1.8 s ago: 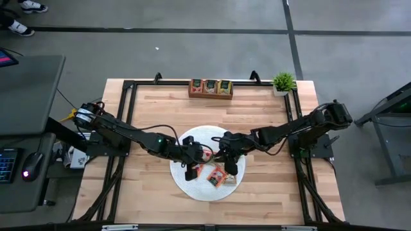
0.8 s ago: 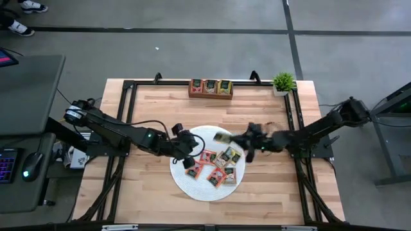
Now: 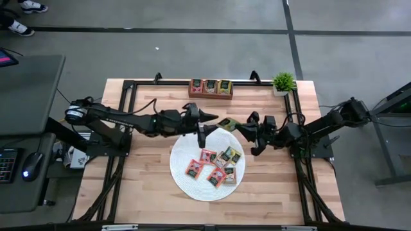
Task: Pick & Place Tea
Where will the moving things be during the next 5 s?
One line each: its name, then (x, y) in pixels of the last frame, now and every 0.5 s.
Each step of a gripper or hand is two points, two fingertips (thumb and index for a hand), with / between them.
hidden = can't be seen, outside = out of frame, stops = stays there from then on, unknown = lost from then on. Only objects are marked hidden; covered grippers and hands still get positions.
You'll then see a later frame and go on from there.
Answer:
yellow tea packet: (228, 124) (229, 122) (229, 122) (230, 122) (230, 120) (227, 113) (224, 98) (225, 89) stops
robot's left gripper: (219, 117)/(221, 124) (221, 120)/(223, 129) (221, 117)/(223, 126) (222, 120)/(222, 120) (221, 120)/(221, 120) (221, 113)/(221, 113) (214, 94)/(214, 94) (221, 85)/(221, 85) (222, 82)/(222, 82) (221, 79)/(221, 79) (221, 85)/(221, 85)
robot's right gripper: (235, 125)/(235, 125) (236, 123)/(236, 123) (236, 123)/(236, 123) (236, 123)/(236, 123) (236, 123)/(236, 122) (249, 113)/(250, 110) (255, 119)/(256, 117) (252, 128)/(253, 125) stops

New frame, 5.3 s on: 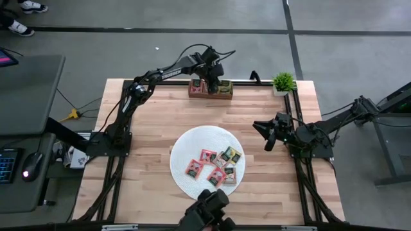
robot's left gripper: (221, 85)/(221, 85) (220, 82)/(220, 87) (218, 98)/(218, 98) (227, 133)/(227, 133) (230, 149)/(230, 149) (227, 154)/(227, 154) (226, 150)/(226, 150) (225, 148)/(225, 148) (231, 152)/(231, 152) stops
robot's right gripper: (253, 125)/(254, 122) (252, 125)/(253, 123) (252, 131)/(253, 129) (253, 144)/(253, 141) (248, 156)/(249, 154) (242, 163)/(242, 163) (245, 173)/(245, 173) (242, 166)/(242, 166) (240, 158)/(240, 158) (246, 163)/(246, 163) (247, 165)/(247, 165)

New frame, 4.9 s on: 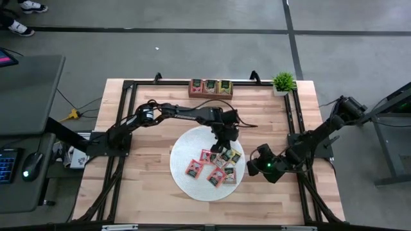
yellow tea packet: (232, 155) (232, 155) (232, 155) (233, 156) (234, 156) (234, 156) (234, 156) (234, 155) (235, 152) (237, 144) (247, 120)
robot's left gripper: (230, 149)/(230, 149) (230, 148)/(230, 148) (230, 147)/(230, 147) (231, 149)/(231, 149) (231, 147)/(231, 147) (231, 147)/(231, 147) (231, 147)/(231, 147) (230, 145)/(230, 145) (230, 133)/(230, 133) (221, 117)/(221, 117) (228, 118)/(228, 119)
robot's right gripper: (247, 165)/(247, 165) (246, 165)/(246, 165) (244, 164)/(244, 164) (240, 158)/(244, 157) (234, 162)/(239, 163) (235, 160)/(239, 160) (237, 160)/(237, 160) (237, 159)/(237, 159) (237, 160)/(237, 160) (240, 150)/(240, 150) (254, 121)/(254, 121)

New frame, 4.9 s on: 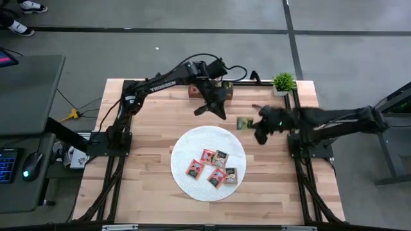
yellow tea packet: (245, 123) (254, 107) (251, 109) (238, 99) (225, 89) (225, 89) hidden hidden hidden hidden hidden
human hand: outside outside outside outside (253, 225)/(254, 213) (248, 223)/(249, 210) (244, 221)/(245, 210) (243, 221)/(243, 209) (243, 220)/(244, 208) stops
robot's left gripper: (224, 119)/(224, 119) (239, 109)/(239, 109) (220, 105)/(220, 105) (193, 98)/(193, 98) (185, 94)/(185, 94) (185, 96)/(185, 96) (186, 100)/(186, 100) stops
robot's right gripper: (250, 127)/(250, 127) (261, 108)/(261, 108) (258, 109)/(258, 109) (244, 98)/(244, 98) (234, 80)/(234, 80) (234, 80)/(234, 80) (229, 81)/(229, 81) (229, 85)/(229, 85) stops

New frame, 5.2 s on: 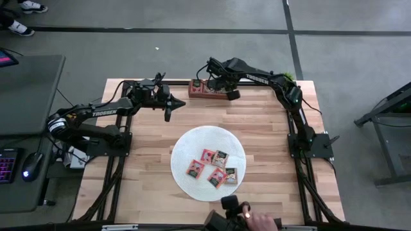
human hand: (245, 221)/(245, 206) (247, 230)/(249, 223) outside outside outside outside outside outside outside outside outside
robot's left gripper: (186, 103)/(186, 103) (186, 103)/(186, 103) (185, 107)/(185, 107) (187, 109)/(187, 109) (188, 112)/(188, 112) (193, 123)/(193, 123) (206, 137)/(206, 139) (212, 139)/(213, 143) (213, 141)/(214, 145) (213, 143)/(214, 147) (212, 145)/(213, 149)
robot's right gripper: (230, 86)/(229, 82) (227, 93)/(227, 89) (223, 102)/(223, 101) (221, 98)/(221, 98) (231, 101)/(231, 101) (229, 131)/(229, 131) (225, 155)/(225, 155) (223, 168)/(223, 168) stops

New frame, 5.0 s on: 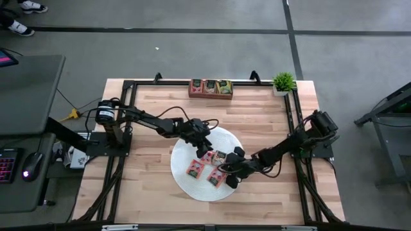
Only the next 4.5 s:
robot's left gripper: (212, 145)/(213, 149) (214, 147)/(215, 151) (212, 148)/(215, 151) (214, 149)/(216, 151) (219, 152)/(222, 155) (216, 146)/(218, 150) (213, 147)/(216, 151) (214, 149)/(217, 153) (217, 150)/(220, 153) (214, 151)/(217, 155)

